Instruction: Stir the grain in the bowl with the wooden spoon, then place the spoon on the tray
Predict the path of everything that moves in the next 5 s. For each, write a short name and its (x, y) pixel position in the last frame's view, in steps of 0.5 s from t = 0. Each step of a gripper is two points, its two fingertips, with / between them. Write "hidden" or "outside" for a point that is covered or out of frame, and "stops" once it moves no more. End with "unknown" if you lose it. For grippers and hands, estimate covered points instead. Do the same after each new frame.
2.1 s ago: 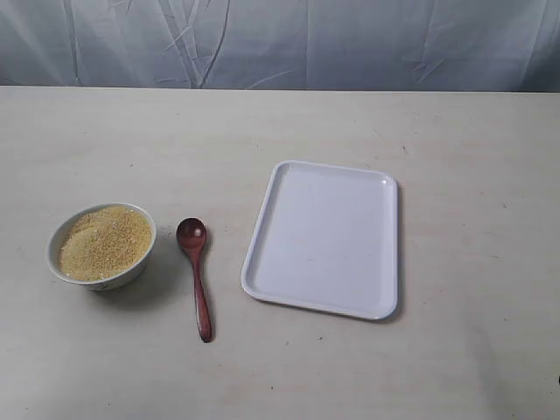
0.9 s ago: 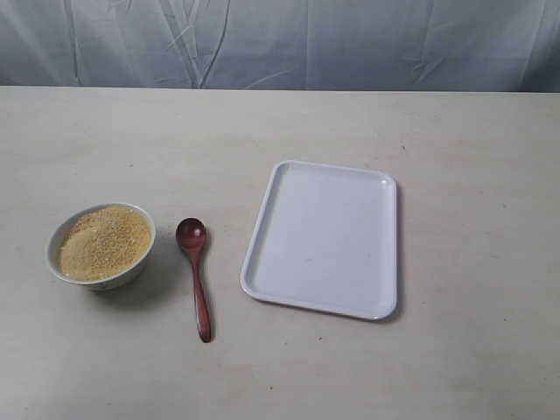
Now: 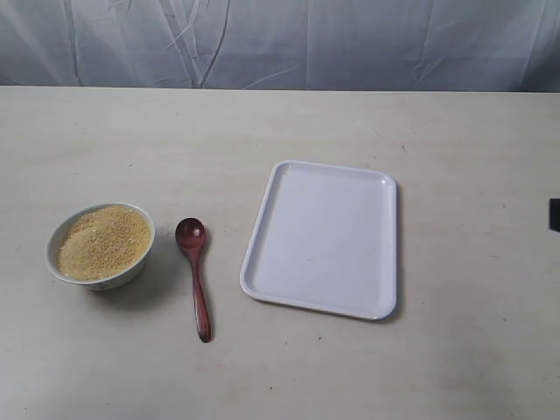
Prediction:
dark red wooden spoon: (196, 273) (196, 273) (196, 273) (196, 273) (196, 273) (194, 265) (138, 220) (142, 248) stops
robot's right gripper: outside (419, 228)/(419, 228) (195, 292)/(195, 292) (177, 281)/(205, 266) (183, 299)/(211, 285) (201, 296)/(213, 290) (165, 246)/(175, 235) (156, 273)/(177, 247) (108, 215)/(157, 197) (106, 283)/(156, 280) (87, 258)/(138, 265)

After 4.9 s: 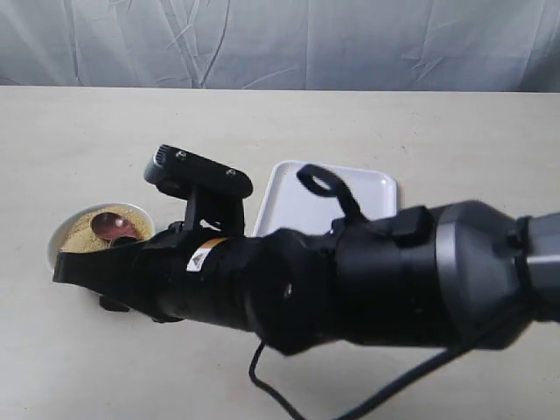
dark red wooden spoon: (142, 247) (142, 247) (142, 246) (144, 240) (145, 233) (140, 231) (140, 228) (141, 228) (141, 228) (142, 224) (141, 205)
robot's right gripper: (98, 273)/(148, 275) (87, 253)/(116, 282) (153, 259)/(166, 292) (181, 232)/(191, 262) (185, 196)/(195, 226) (175, 217)/(189, 246) (191, 206)/(203, 236) (204, 220)/(216, 252) (174, 224)/(185, 257) (176, 228)/(178, 236) (175, 204)/(176, 210)

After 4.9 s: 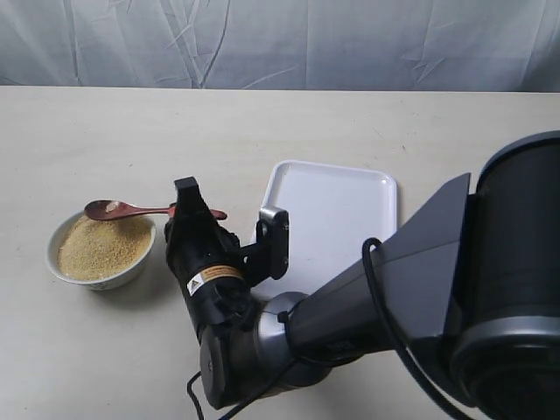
dark red wooden spoon: (147, 211) (116, 182) (115, 197) (114, 211) (99, 217) (81, 220) (94, 199) (110, 201) (109, 213) (97, 204) (95, 209)
robot's right gripper: (179, 209)/(180, 215) (148, 175)/(152, 181) (126, 163)/(135, 162) (118, 194)/(126, 191) (83, 187)/(92, 183) (58, 196)/(67, 191) (96, 192)/(104, 188) (112, 188)/(120, 184) (103, 206)/(111, 203) (83, 188)/(92, 184) (82, 194)/(92, 191)

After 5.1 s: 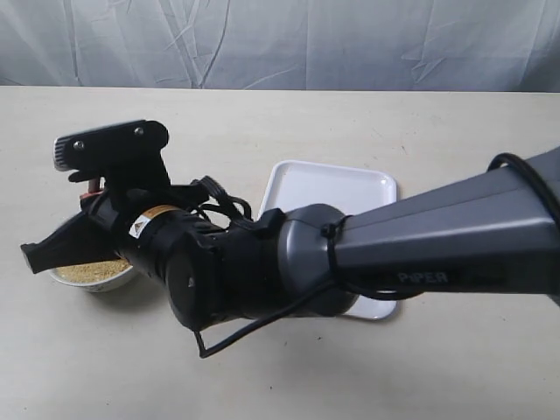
dark red wooden spoon: (97, 214) (106, 197) (115, 213) (114, 196) (113, 180) (181, 164) (304, 193) (312, 238) (320, 248) stops
robot's right gripper: (88, 204)/(96, 201) (98, 176)/(107, 173) (114, 196)/(122, 193) (95, 188)/(104, 184) (86, 179)/(95, 175) (177, 123)/(185, 123) (313, 175)/(318, 178) (314, 201)/(338, 213) (346, 207)/(390, 216) (439, 216)/(439, 216) (558, 222)/(558, 222)

